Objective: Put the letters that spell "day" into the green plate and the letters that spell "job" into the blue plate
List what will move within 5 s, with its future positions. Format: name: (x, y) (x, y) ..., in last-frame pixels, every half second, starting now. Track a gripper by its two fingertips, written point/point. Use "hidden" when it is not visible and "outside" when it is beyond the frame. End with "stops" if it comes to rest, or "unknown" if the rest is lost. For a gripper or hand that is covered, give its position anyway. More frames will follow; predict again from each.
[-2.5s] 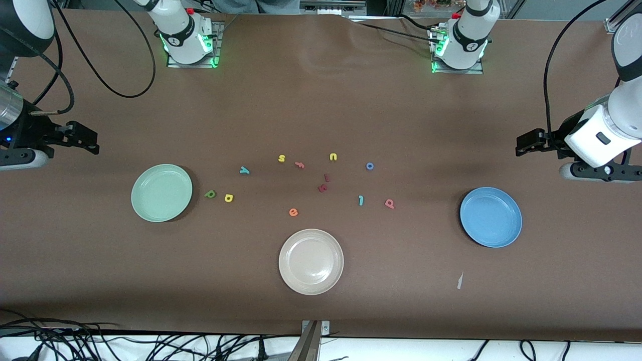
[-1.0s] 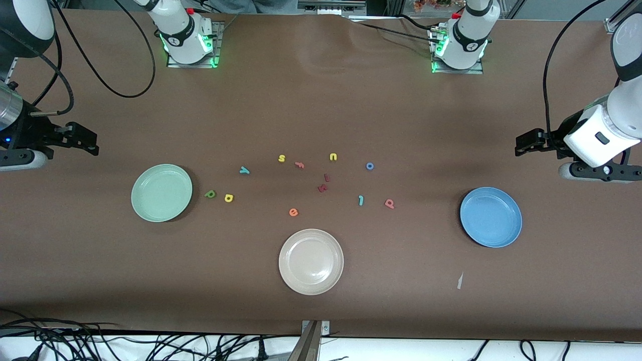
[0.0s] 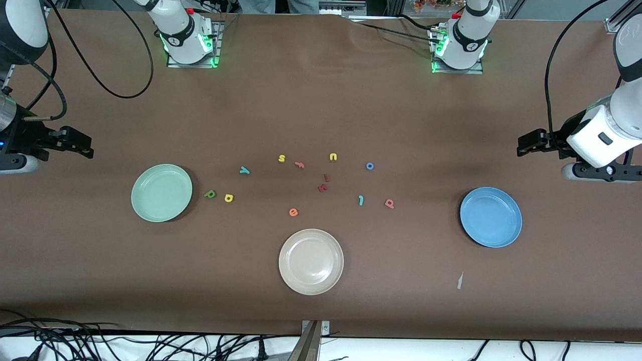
robot's left gripper: (519, 152)/(558, 155) (484, 160)/(519, 163) (417, 183)/(449, 186) (389, 201)/(416, 201) (381, 207)/(407, 204) (376, 208)/(400, 204) (377, 206)/(398, 203) (380, 205)/(391, 204) (383, 205)/(391, 204) (418, 207)/(427, 207) (460, 209)/(469, 211)
robot's right gripper: (50, 157)/(90, 155) (77, 162)/(116, 157) (106, 179)/(141, 174) (157, 204)/(187, 198) (181, 200)/(208, 194) (195, 197)/(221, 187) (199, 197)/(224, 187) (200, 196)/(224, 186) (199, 196)/(220, 187) (204, 195)/(216, 190) (205, 195)/(214, 191)

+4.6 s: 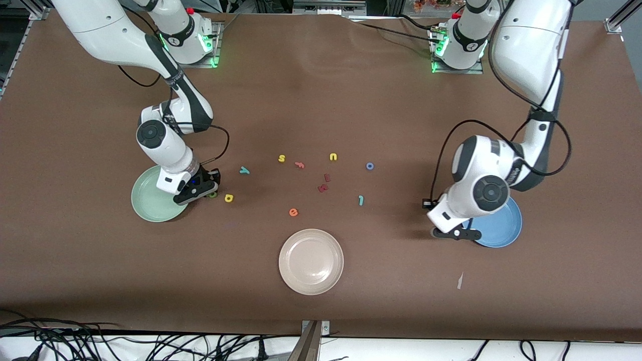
green letter d: (211, 194) (210, 194) (203, 195) (176, 201) (172, 202) hidden (172, 202) stops
robot's left gripper: (429, 207)/(439, 208) (467, 209)/(476, 211) (469, 205)/(479, 207) (470, 207)/(492, 213) (435, 197)/(462, 199) (384, 177)/(410, 174) (361, 164)/(386, 160) (364, 163)/(389, 161) (360, 163)/(382, 163) (359, 163)/(378, 163) (362, 164)/(375, 163)
robot's right gripper: (204, 195)/(215, 190) (205, 195)/(214, 191) (196, 195)/(206, 191) (161, 197)/(173, 192) (177, 196)/(196, 189) (208, 197)/(227, 193) (220, 196)/(239, 195) (219, 197)/(237, 196) (222, 198)/(236, 196) (225, 198)/(233, 197) (220, 200)/(227, 199)

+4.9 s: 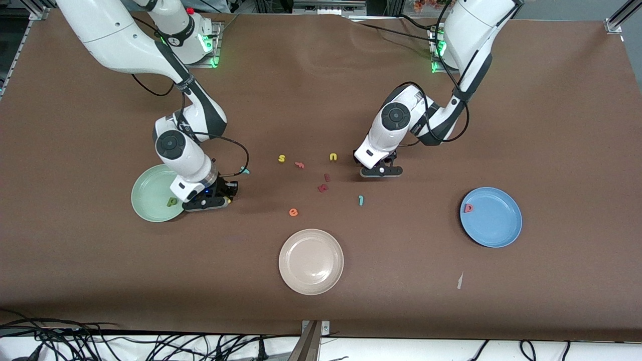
yellow letter a: (229, 198) hidden hidden hidden hidden (164, 194) stops
robot's left gripper: (362, 164)/(375, 164) (362, 165)/(372, 165) (363, 165)/(370, 165) (382, 172)/(390, 173) (444, 194)/(453, 197) (476, 200)/(484, 203) (465, 201)/(488, 207) (405, 197)/(433, 201) (368, 195)/(395, 199) (353, 198)/(380, 200) (352, 200)/(376, 200)
robot's right gripper: (223, 199)/(231, 198) (177, 200)/(186, 198) (153, 190)/(171, 186) (181, 185)/(201, 183) (214, 177)/(232, 178) (229, 173)/(246, 175) (236, 169)/(253, 171) (234, 168)/(250, 170) (236, 167)/(253, 169) stops

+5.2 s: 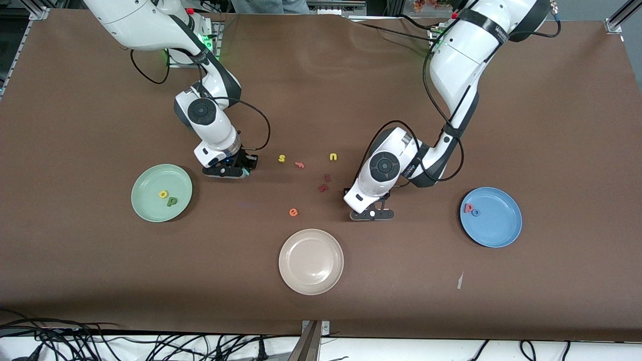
robot's left gripper: (350, 199)/(372, 199) (353, 200)/(365, 200) (360, 203)/(363, 203) (414, 214)/(417, 215) (448, 210)/(451, 211) (486, 206)/(489, 207) (487, 206)/(502, 211) (508, 206)/(541, 213) (500, 182)/(537, 186) (514, 152)/(556, 156) (520, 138)/(560, 141)
robot's right gripper: (241, 170)/(249, 170) (239, 171)/(247, 172) (240, 172)/(243, 172) (238, 173)/(241, 173) (196, 184)/(199, 184) (148, 185)/(164, 183) (146, 185)/(174, 181) (160, 186)/(165, 185) (160, 190)/(163, 190) (161, 192)/(163, 192) (154, 189)/(172, 187)

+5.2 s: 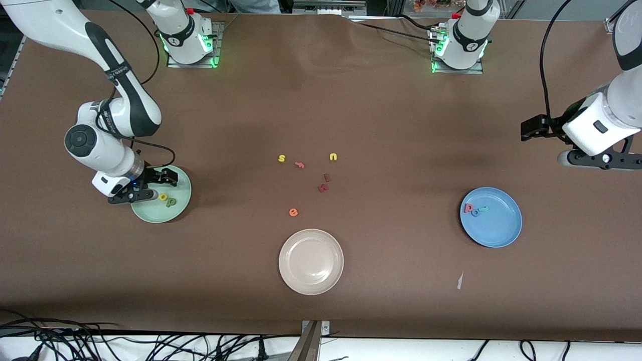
teal letter y: hidden hidden (158, 203) (152, 212) (155, 216) stops
robot's right gripper: (148, 188)/(174, 184) (154, 189)/(168, 186) (159, 196)/(161, 196) (149, 209)/(151, 208) (156, 212)/(158, 211) (159, 213)/(162, 212) (160, 212)/(162, 211) (138, 208)/(153, 203) (133, 205)/(150, 199) (120, 187)/(141, 181) (101, 177)/(127, 170)

